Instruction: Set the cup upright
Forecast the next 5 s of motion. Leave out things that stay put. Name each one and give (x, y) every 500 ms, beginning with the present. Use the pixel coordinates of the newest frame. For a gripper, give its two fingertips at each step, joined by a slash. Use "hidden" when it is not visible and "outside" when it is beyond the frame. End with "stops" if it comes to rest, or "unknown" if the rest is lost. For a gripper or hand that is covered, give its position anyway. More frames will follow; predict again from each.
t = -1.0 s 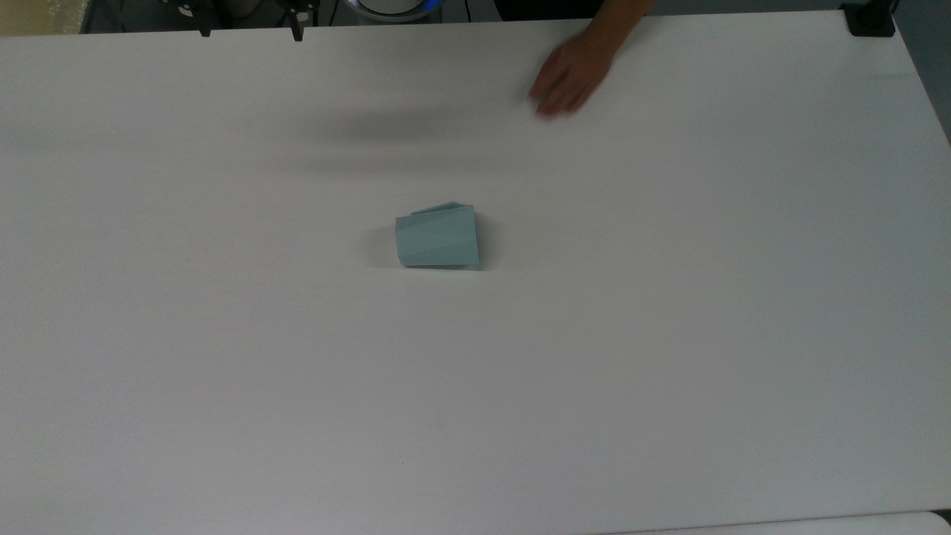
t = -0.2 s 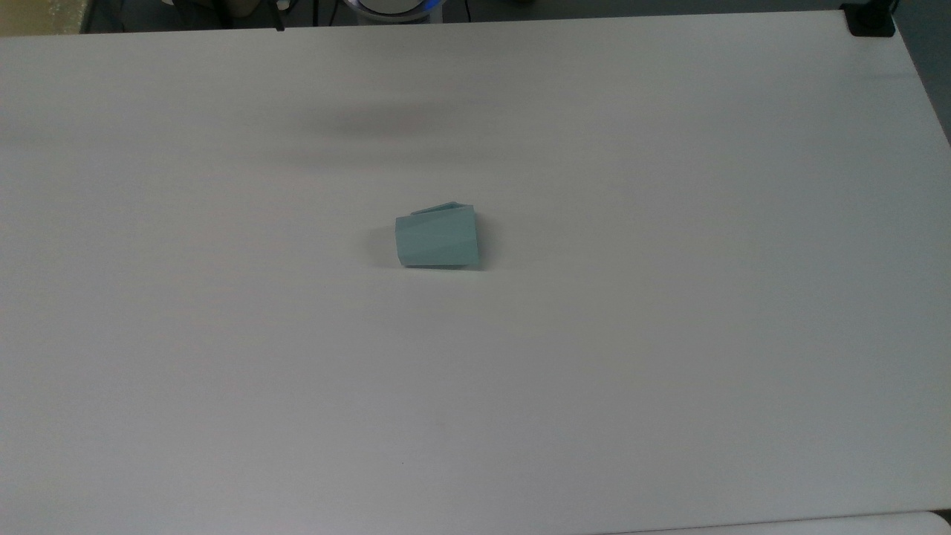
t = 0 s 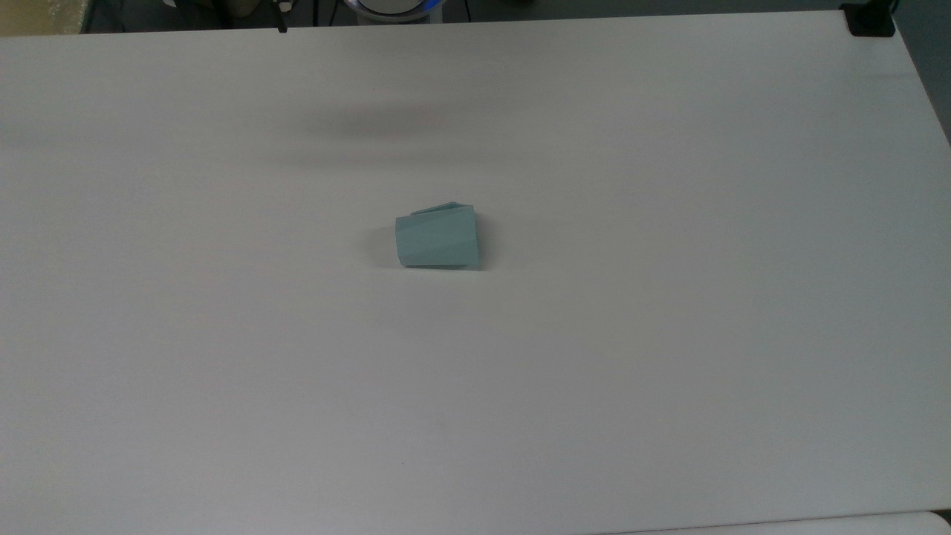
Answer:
black robot gripper: (192, 27)/(282, 31) (277, 61)/(368, 69) (362, 97)/(446, 119) (435, 125)/(496, 160) (476, 159)/(519, 189) (490, 179)/(524, 205) (477, 212)/(509, 234) (442, 229)/(469, 246) (433, 231)/(447, 240) (427, 228)/(433, 233) (420, 225)/(426, 231)

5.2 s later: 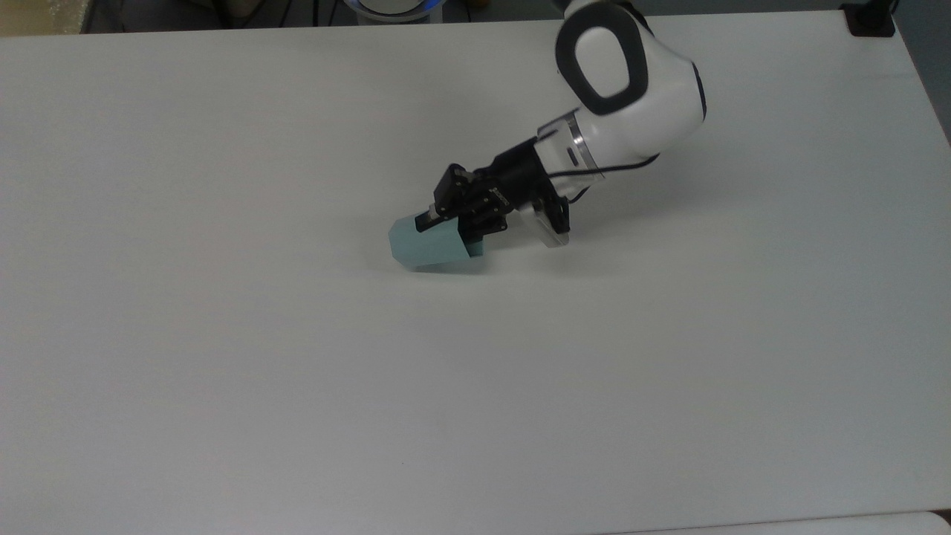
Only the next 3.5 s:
teal hexagonal cup: (434, 236) (422, 194) (398, 161) (363, 169) (364, 182) (365, 190) stops
black robot gripper: (418, 224)/(423, 230) (393, 186)/(401, 189) (364, 166)/(372, 165) (329, 173)/(337, 172) (332, 186)/(339, 185) (331, 194)/(343, 193) (313, 180)/(357, 189) (289, 120)/(362, 133)

